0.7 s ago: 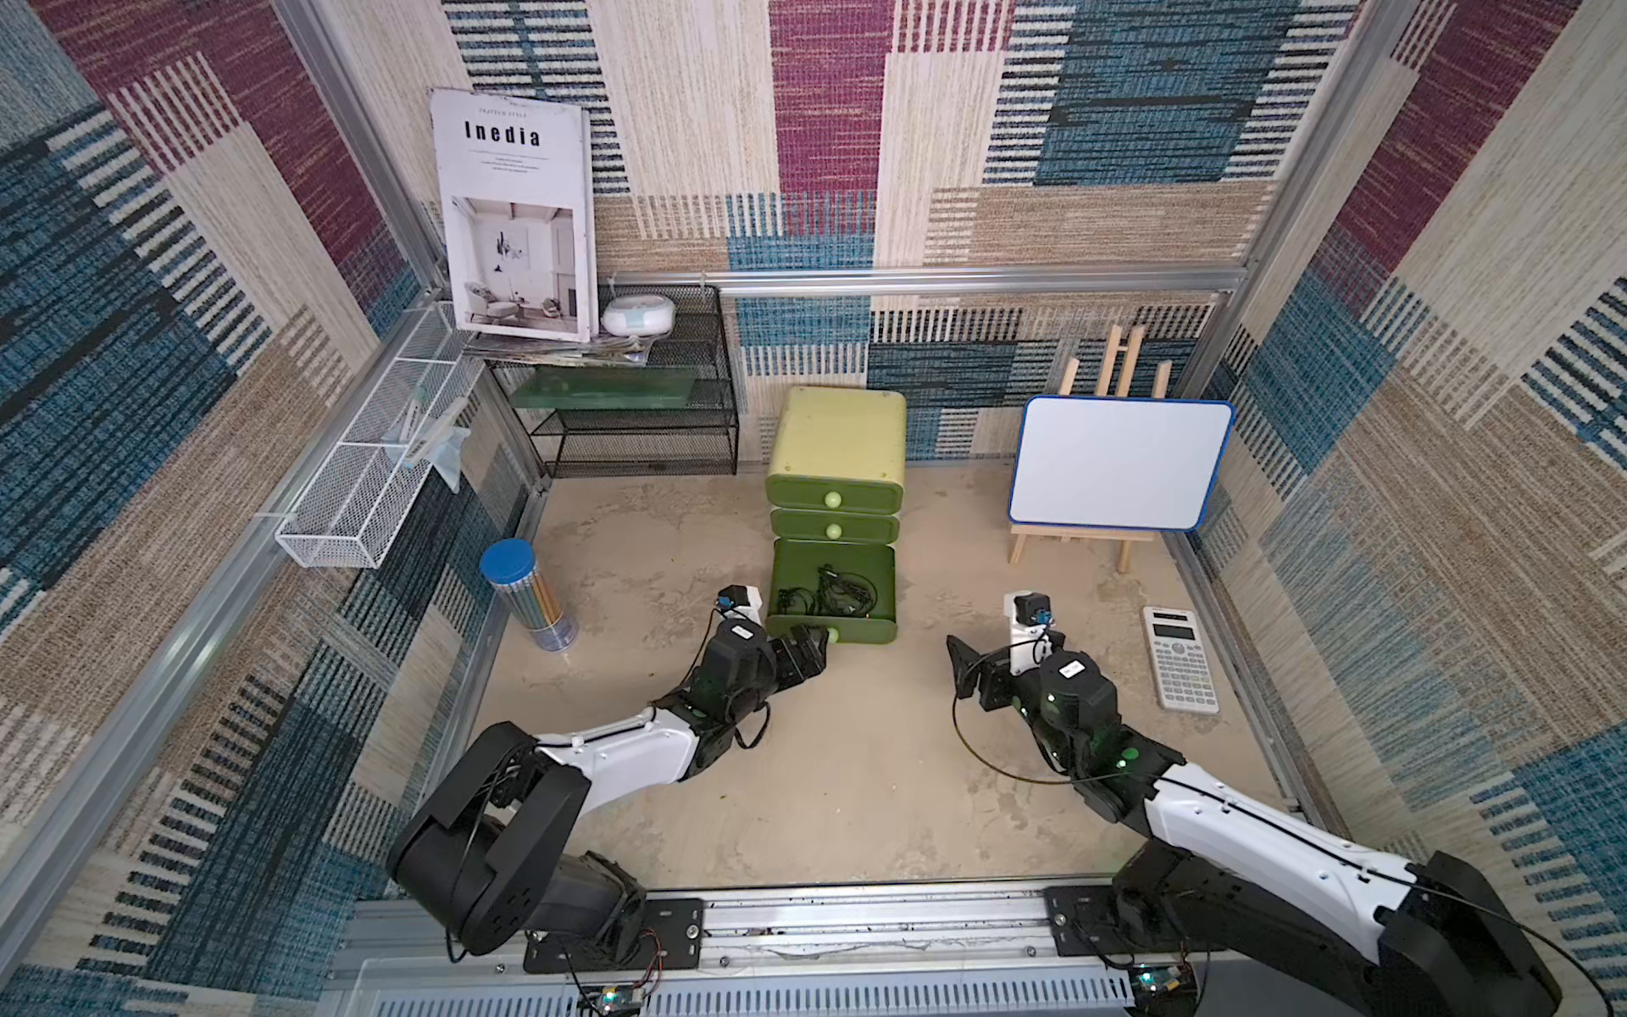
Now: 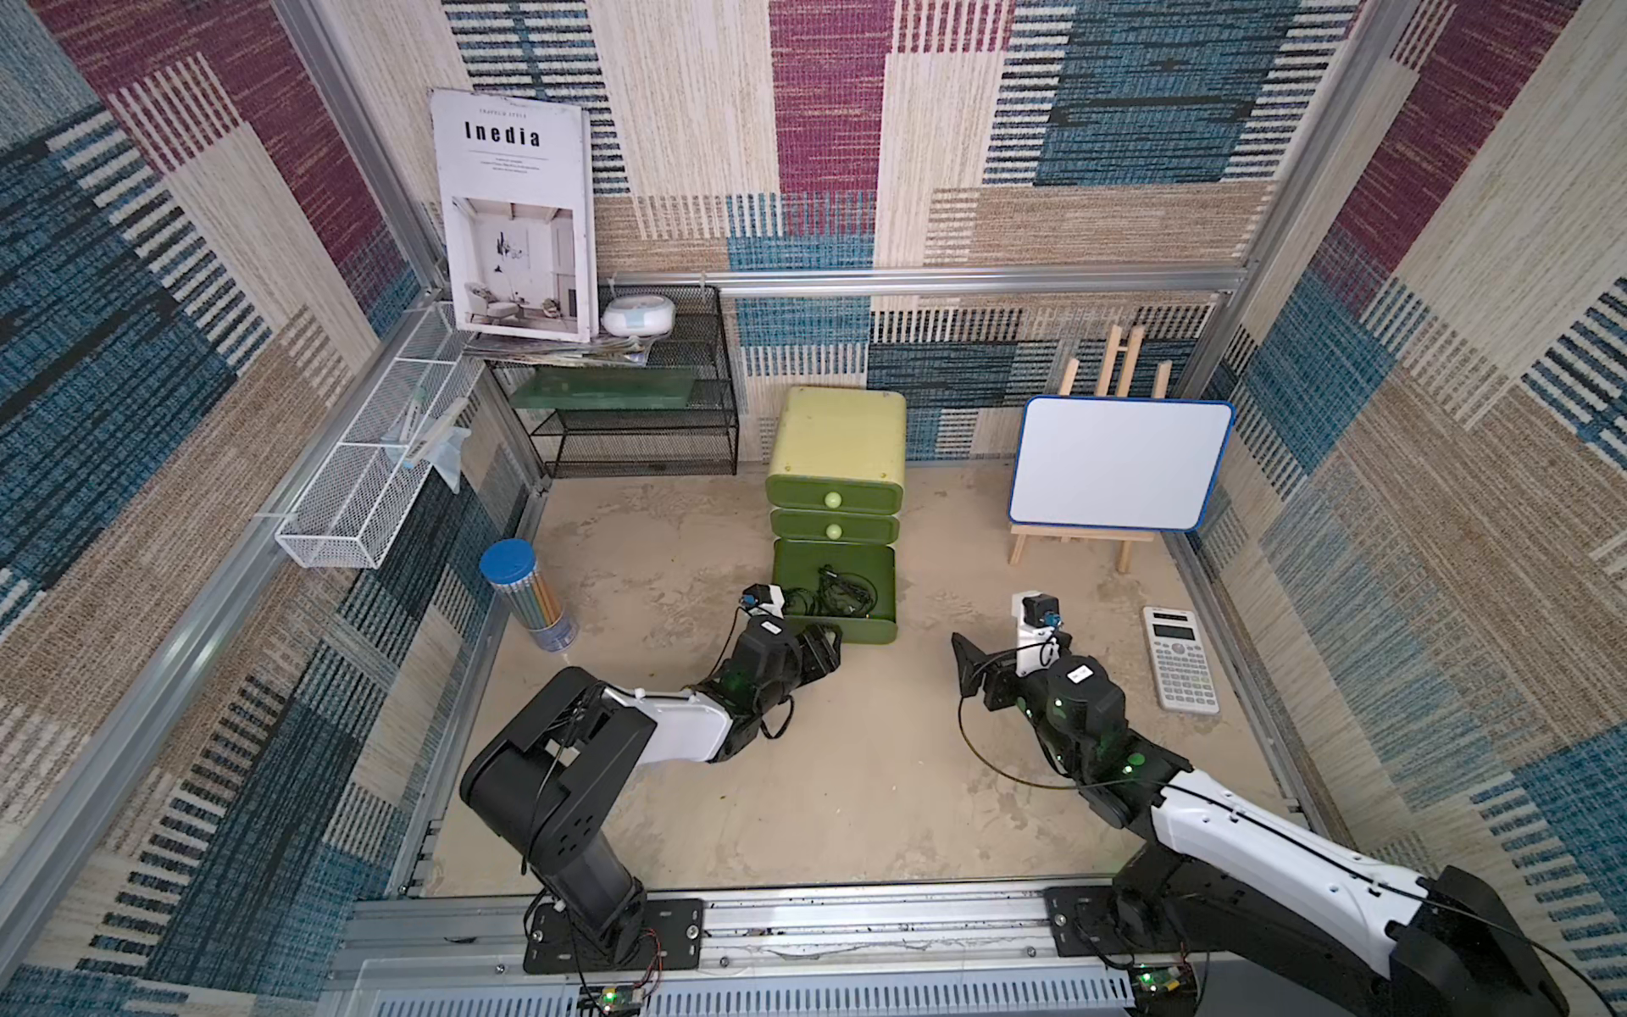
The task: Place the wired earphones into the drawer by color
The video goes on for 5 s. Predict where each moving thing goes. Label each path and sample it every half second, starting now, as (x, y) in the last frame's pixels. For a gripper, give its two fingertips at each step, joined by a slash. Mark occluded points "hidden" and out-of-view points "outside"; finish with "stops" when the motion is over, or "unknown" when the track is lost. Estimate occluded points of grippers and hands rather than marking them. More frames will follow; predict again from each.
green drawer: (834, 592) (834, 592) (834, 591) (834, 586) (834, 574) (834, 558) (834, 544) (835, 533) stops
black wired earphones: (831, 595) (831, 595) (831, 593) (831, 586) (831, 575) (831, 561) (831, 547) (831, 539) hidden hidden hidden
robot's left gripper: (808, 645)/(840, 631) (815, 643)/(840, 632) (823, 638)/(838, 631) (822, 628)/(836, 621) (814, 612)/(827, 605) (816, 594)/(829, 587) (816, 575)/(828, 569) (819, 565)/(830, 559) (823, 557)/(833, 550) (807, 568)/(826, 557) (712, 588)/(774, 576)

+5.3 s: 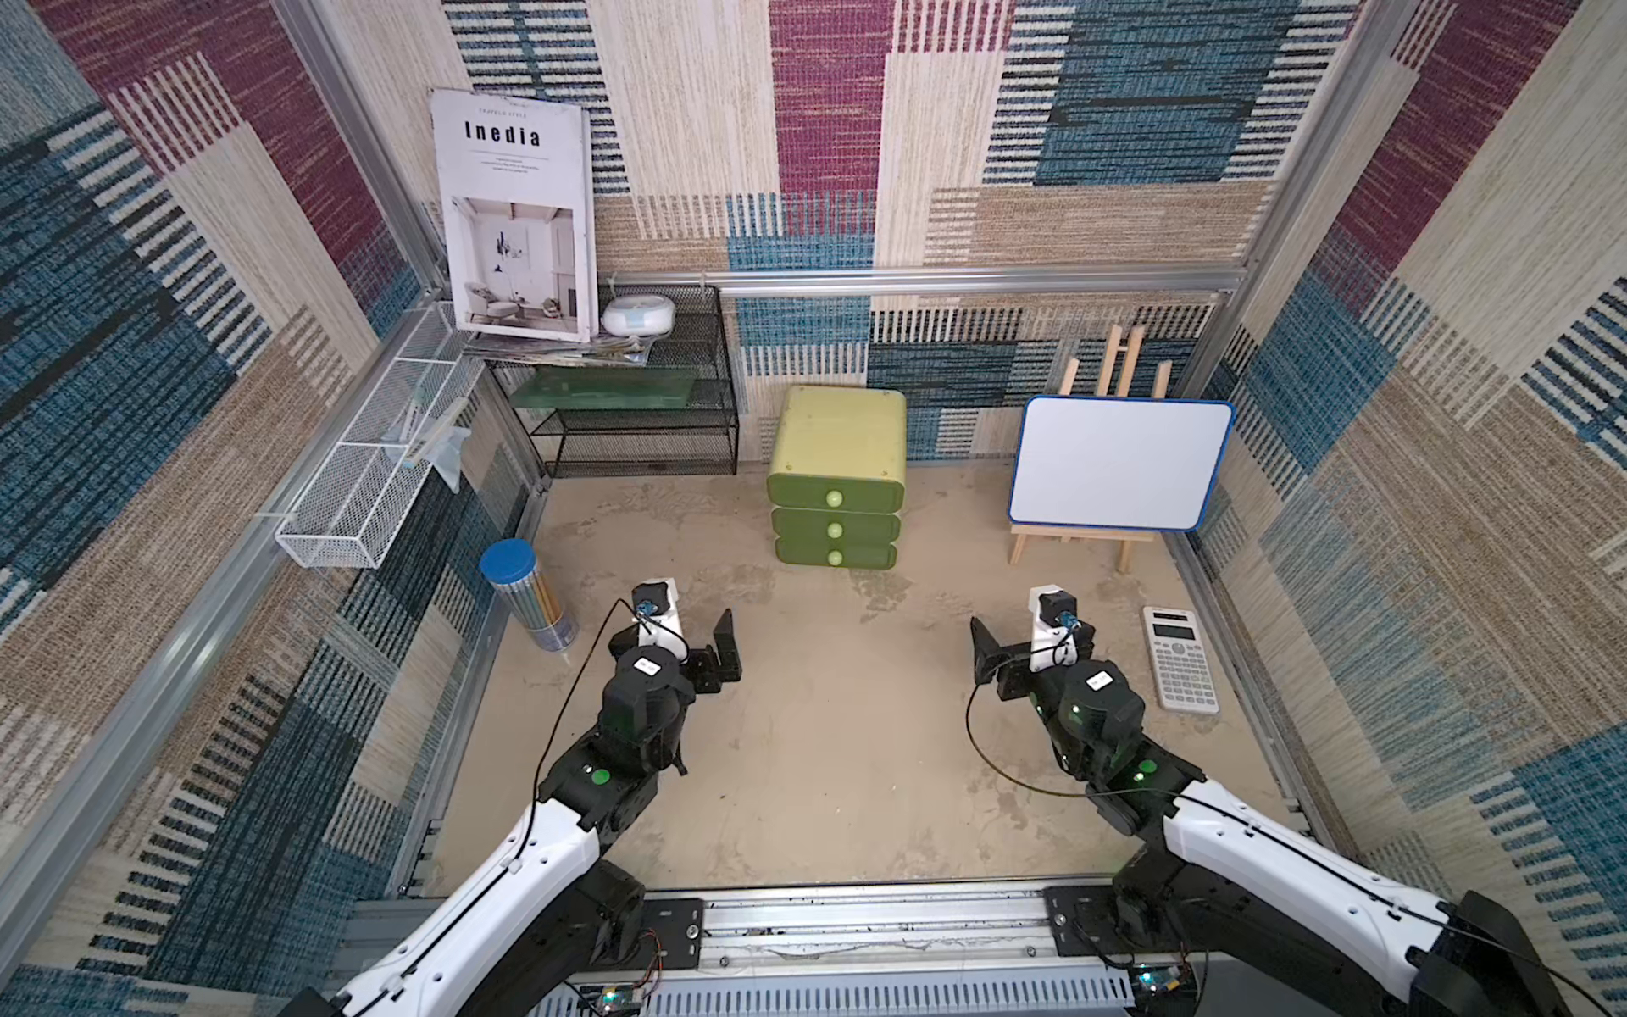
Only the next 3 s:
robot's left gripper: (656, 617)/(728, 614) (617, 643)/(690, 644) (599, 640)/(666, 636) (631, 612)/(692, 615) stops
robot's right gripper: (974, 620)/(1042, 608) (1008, 605)/(1080, 598) (1054, 601)/(1126, 604) stops

